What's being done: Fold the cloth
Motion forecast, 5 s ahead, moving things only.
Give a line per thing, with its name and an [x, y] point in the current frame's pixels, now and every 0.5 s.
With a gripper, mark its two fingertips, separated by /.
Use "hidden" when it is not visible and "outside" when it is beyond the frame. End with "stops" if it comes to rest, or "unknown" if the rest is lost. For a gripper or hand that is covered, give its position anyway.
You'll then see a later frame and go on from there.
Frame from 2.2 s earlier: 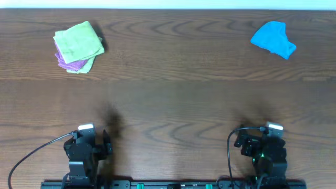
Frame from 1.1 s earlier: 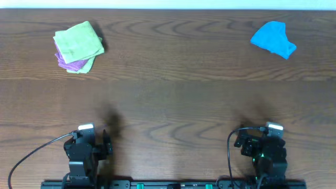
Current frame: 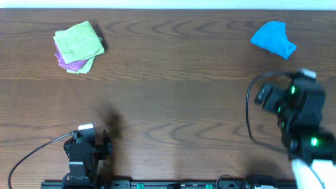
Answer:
blue cloth: [274, 39] [274, 39] [274, 39] [274, 39] [274, 39] [274, 39] [273, 39] [273, 40] [255, 48] [223, 70] [181, 103]
robot's right gripper: [263, 82]/[294, 93] [267, 39]/[296, 49] [263, 30]/[290, 39] [274, 29]/[299, 39] [276, 31]/[299, 40] [275, 40]/[289, 46] [277, 40]/[288, 45] [280, 46]/[280, 46] [269, 28]/[269, 28] [227, 52]/[227, 52] [182, 89]/[182, 89]

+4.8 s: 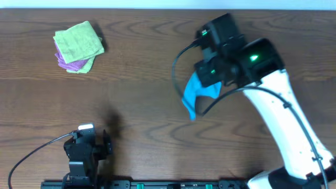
blue cloth: [201, 90] [153, 122] [176, 127] [156, 116] [161, 121] [164, 105] [166, 88] [168, 78] stops
robot's left gripper: [78, 134]/[104, 131] [78, 134]/[104, 131] [79, 134]/[105, 131] [79, 134]/[106, 131] [79, 134]/[106, 131] [82, 133]/[108, 131] [88, 132]/[114, 131] [97, 131]/[121, 131] [105, 132]/[127, 128] [108, 128]/[129, 124] [108, 128]/[129, 124]
robot's right gripper: [203, 73]/[203, 73] [171, 109]/[171, 109] [177, 112]/[177, 112] [166, 111]/[166, 111] [158, 103]/[158, 103] [178, 52]/[191, 46] [185, 54]/[205, 48] [158, 77]/[175, 68] [151, 91]/[165, 81] [148, 94]/[162, 86] [148, 94]/[160, 87]

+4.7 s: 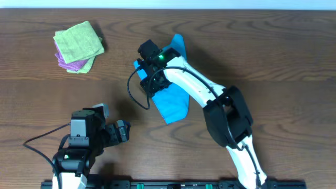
robot's left gripper: [108, 128]/[129, 124] [108, 128]/[129, 124] [108, 128]/[129, 124] [108, 128]/[129, 124] [108, 128]/[129, 124] [108, 128]/[129, 124] [111, 129]/[131, 124] [115, 131]/[133, 121] [135, 120]/[151, 111] [157, 117]/[170, 105] [165, 116]/[176, 102]
robot's right gripper: [147, 94]/[160, 85] [147, 93]/[159, 86] [147, 93]/[159, 86] [147, 93]/[159, 86] [149, 94]/[159, 88] [154, 91]/[155, 90] [156, 75]/[156, 75] [177, 69]/[177, 69] [196, 61]/[196, 61] [201, 59]/[201, 59] [201, 58]/[201, 58]

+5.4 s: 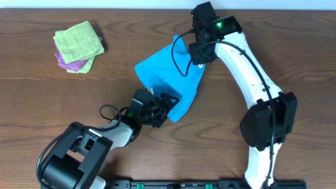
blue cloth: [172, 77] [173, 77] [172, 77] [172, 76] [168, 72] [166, 67] [165, 70] [164, 76] [165, 84] [166, 87] [168, 85]
robot's left gripper: [170, 113]/[179, 100] [175, 115]/[185, 102] [176, 112]/[182, 106] [172, 107]/[172, 107] [158, 89]/[158, 88] [147, 71]/[147, 71] [141, 78]/[141, 78] [144, 91]/[144, 90] [142, 106]/[142, 106] stops
robot's right gripper: [201, 58]/[201, 58] [201, 58]/[201, 58] [199, 59]/[199, 59] [199, 60]/[199, 60] [198, 62]/[198, 62] [195, 66]/[195, 66] [203, 78]/[203, 78] [204, 98]/[204, 98] [206, 109]/[206, 109] [208, 115]/[208, 115] [206, 119]/[206, 119]

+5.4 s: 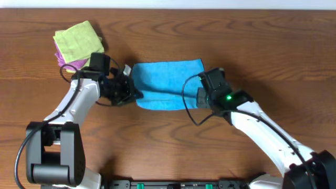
blue cloth: [169, 85] [167, 78] [167, 77] [167, 75] stops
robot's left gripper: [142, 95]/[143, 95] [138, 80]/[138, 79] [140, 73]/[140, 73] [139, 69]/[140, 69] [137, 67]/[138, 67] [138, 70]/[139, 70] [139, 67]/[139, 67] [138, 64]/[138, 64] [132, 64]/[138, 61] [124, 65]/[135, 61] [129, 63]/[133, 62]
robot's right gripper: [206, 95]/[206, 95] [203, 78]/[203, 78] [201, 73]/[201, 73] [201, 67]/[201, 67] [200, 67]/[200, 67] [200, 68]/[200, 68] [201, 68]/[201, 68] [201, 68]/[201, 68] [199, 68]/[207, 67] [202, 69]/[211, 68] [206, 71]/[219, 73]

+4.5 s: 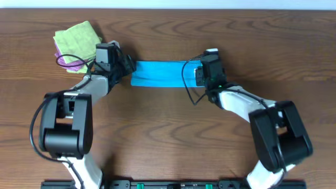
blue cloth: [168, 74] [169, 74] [169, 74] [169, 74] [169, 74] [169, 74] [166, 74] [161, 74] [156, 73] [153, 72] [153, 72]
robot's left gripper: [124, 65]/[135, 61] [129, 63]/[133, 62] [143, 68]/[143, 68] [142, 70]/[143, 70] stops
robot's right gripper: [202, 69]/[211, 68] [206, 71]/[219, 73] [204, 75]/[217, 84] [198, 80]/[209, 89] [194, 74]/[204, 83] [196, 75]/[196, 75] [194, 74]/[194, 74] [182, 71]/[182, 71] [169, 63]/[169, 63] [163, 62]/[163, 62] [163, 59]/[163, 59]

